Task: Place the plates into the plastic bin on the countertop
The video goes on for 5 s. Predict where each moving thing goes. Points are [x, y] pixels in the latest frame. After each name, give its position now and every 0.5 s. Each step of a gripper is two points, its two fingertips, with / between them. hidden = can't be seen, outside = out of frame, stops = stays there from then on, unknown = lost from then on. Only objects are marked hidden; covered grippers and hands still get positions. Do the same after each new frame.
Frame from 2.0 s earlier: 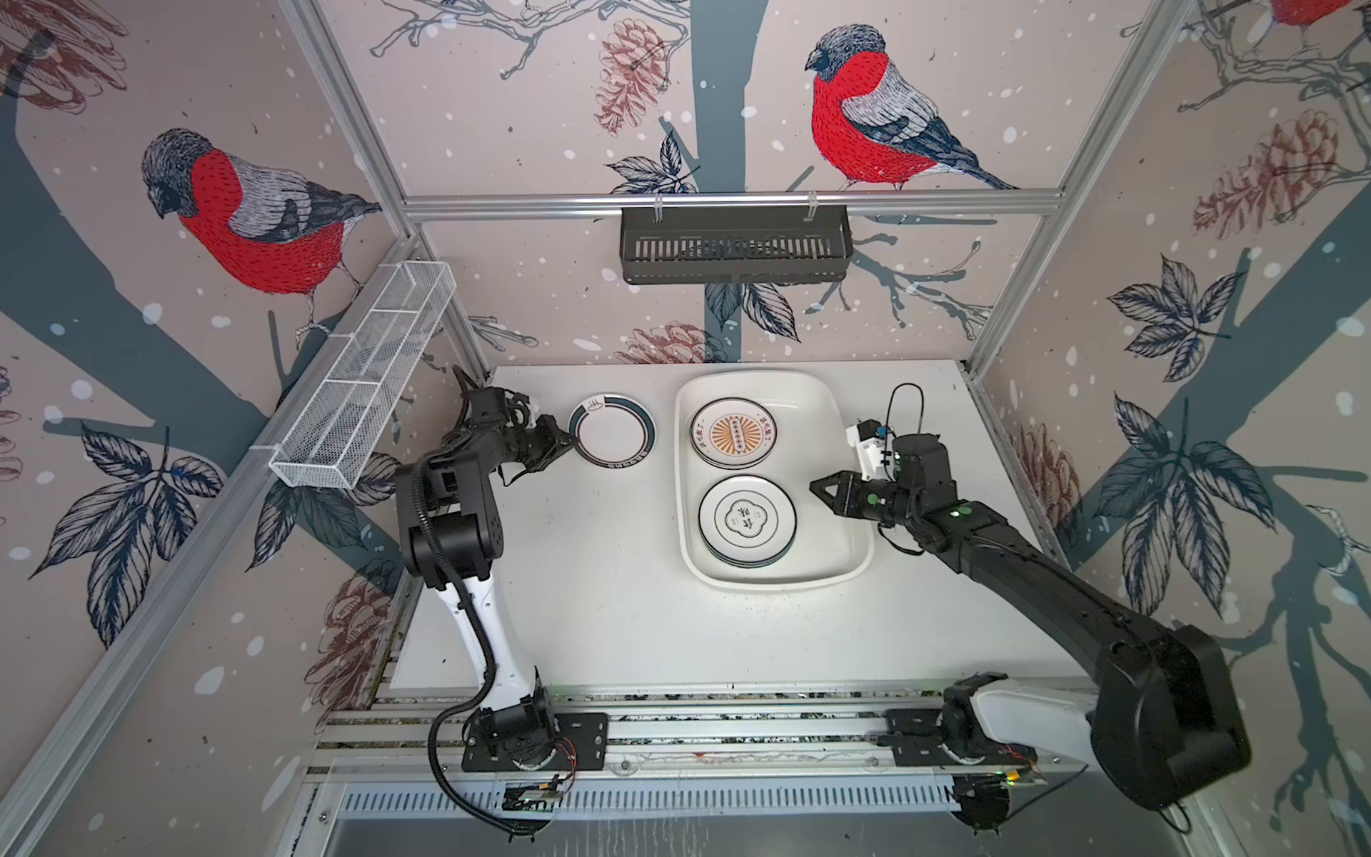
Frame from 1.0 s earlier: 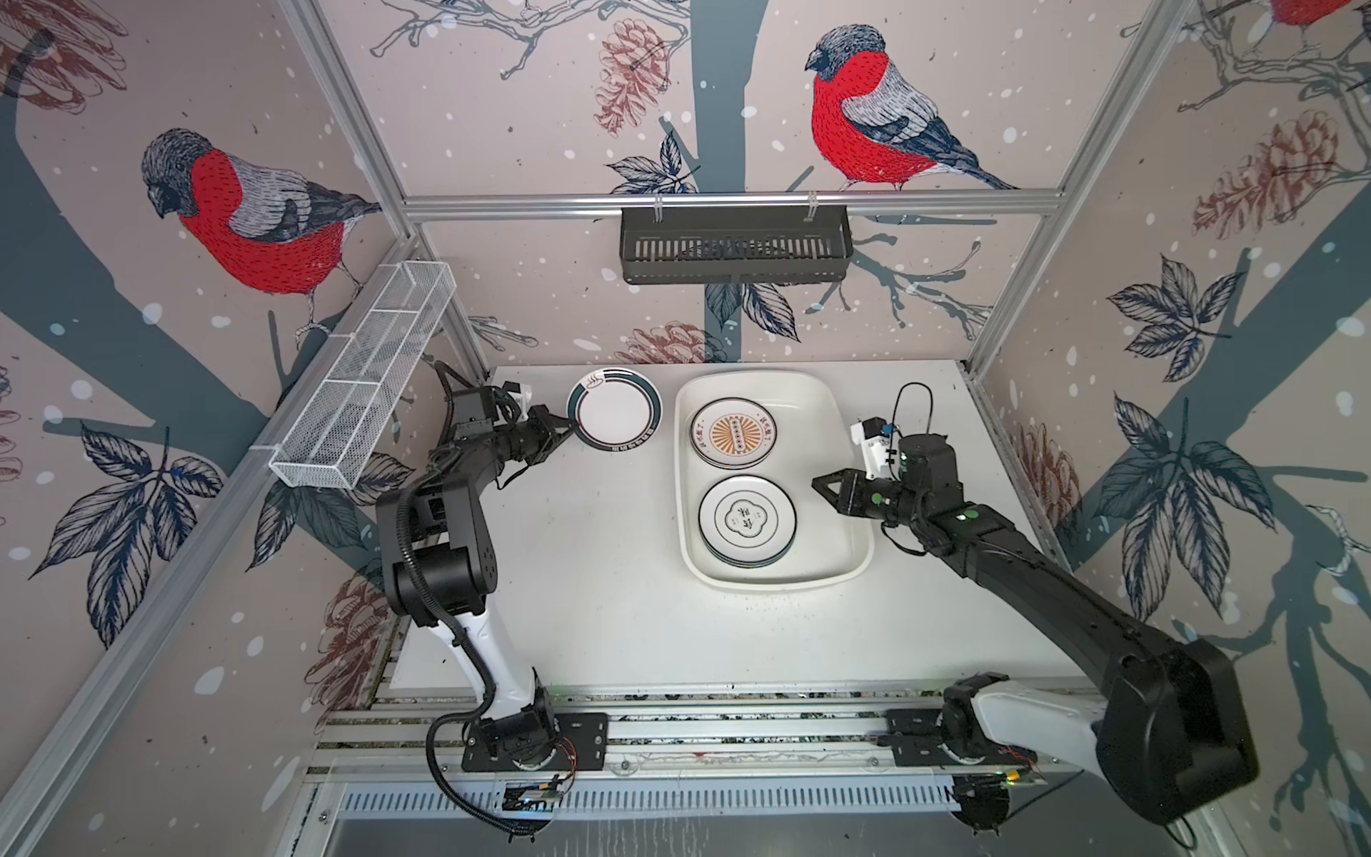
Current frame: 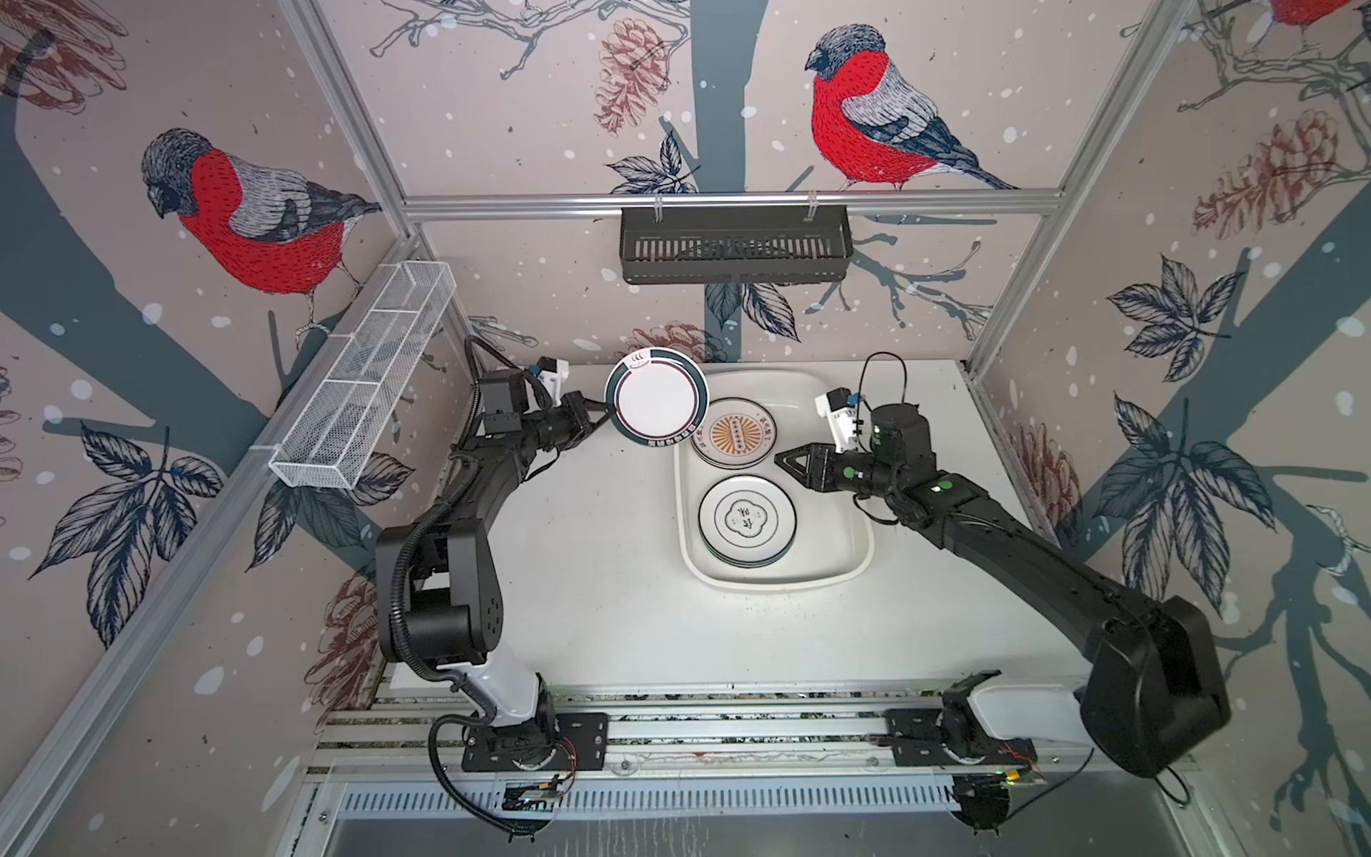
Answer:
white plate with dark green rim: [658, 396] [694, 396] [708, 397] [720, 399] [726, 403] [728, 403] [740, 411] [758, 438] [775, 465] [768, 487] [760, 508]
robot's left gripper: [614, 409]/[615, 408] [645, 405]/[647, 404] [657, 403]/[659, 402] [670, 400]/[671, 400] [675, 401]/[676, 401] [671, 400]/[680, 400] [646, 384]/[668, 386] [615, 370]/[649, 378] [607, 386]/[642, 397] [610, 389]/[644, 400] [617, 394]/[650, 405]
robot's right gripper: [777, 458]/[787, 458] [762, 447]/[771, 447] [759, 432]/[767, 432] [761, 419]/[769, 420] [767, 417]/[769, 417] [771, 416]/[772, 416] [785, 419]/[786, 419] [814, 444]/[814, 444] [819, 473]/[820, 474] [811, 489]/[812, 490] [799, 500]/[800, 501]

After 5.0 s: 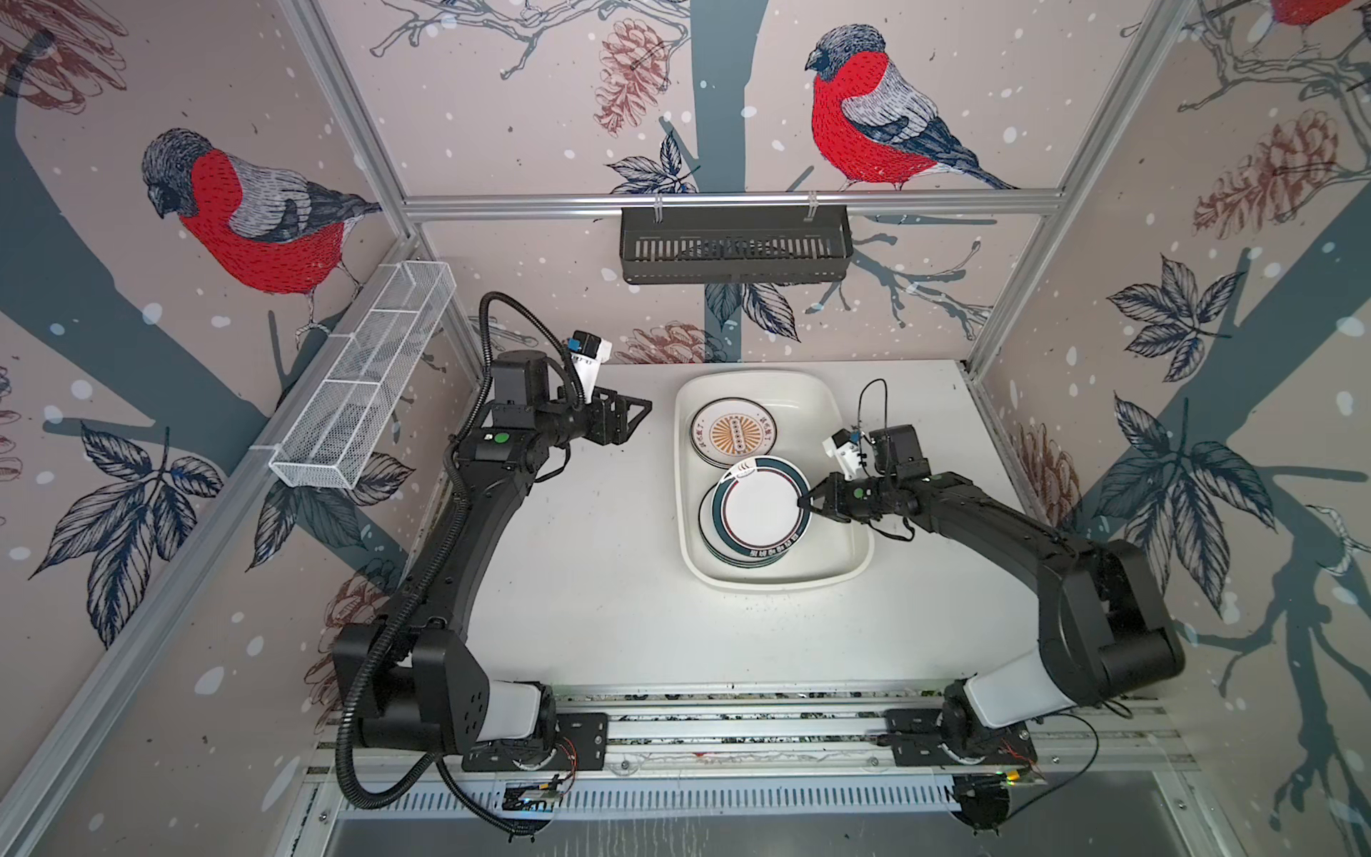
robot's left gripper: [617, 394]/[649, 404] [618, 395]/[651, 406] [620, 396]/[653, 407] [622, 395]/[654, 406] [624, 396]/[656, 407] [625, 397]/[657, 408] [606, 388]/[651, 404] [564, 434]/[616, 446] [530, 463]/[586, 466] [527, 490]/[581, 486] [521, 505]/[574, 499]
robot's right gripper: [799, 500]/[801, 500] [792, 502]/[794, 503] [789, 504]/[792, 505] [792, 507]/[797, 509] [797, 511]/[802, 513] [797, 509]/[802, 511] [793, 471]/[802, 473] [816, 422]/[847, 427] [870, 414]/[908, 421] [927, 454]/[977, 468] [932, 489]/[983, 505]

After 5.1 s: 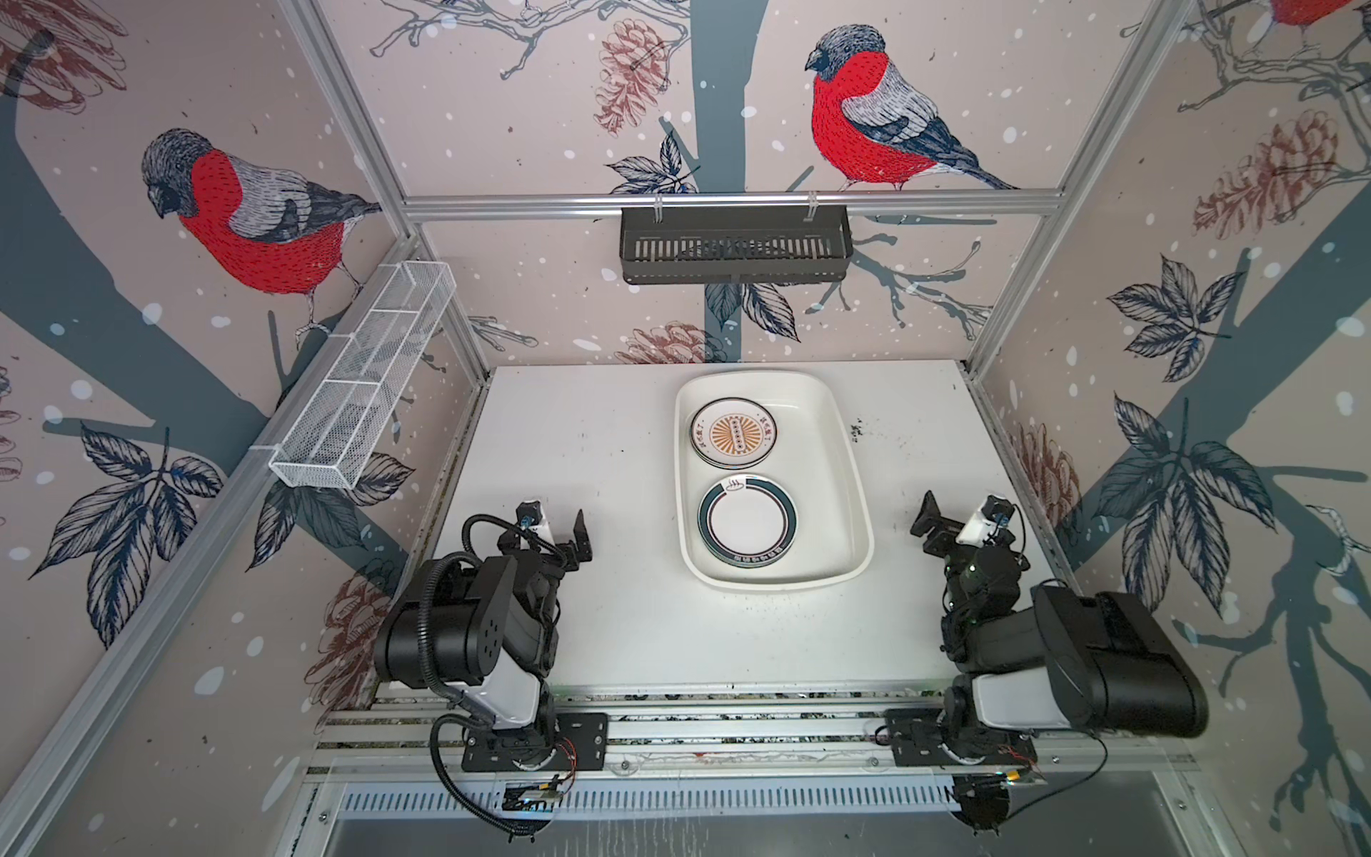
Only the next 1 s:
robot's left gripper: [525, 517]/[578, 512] [525, 476]/[579, 473] [529, 480]/[581, 477]
robot's right gripper: [931, 492]/[982, 507] [910, 468]/[961, 477] [910, 469]/[962, 479]

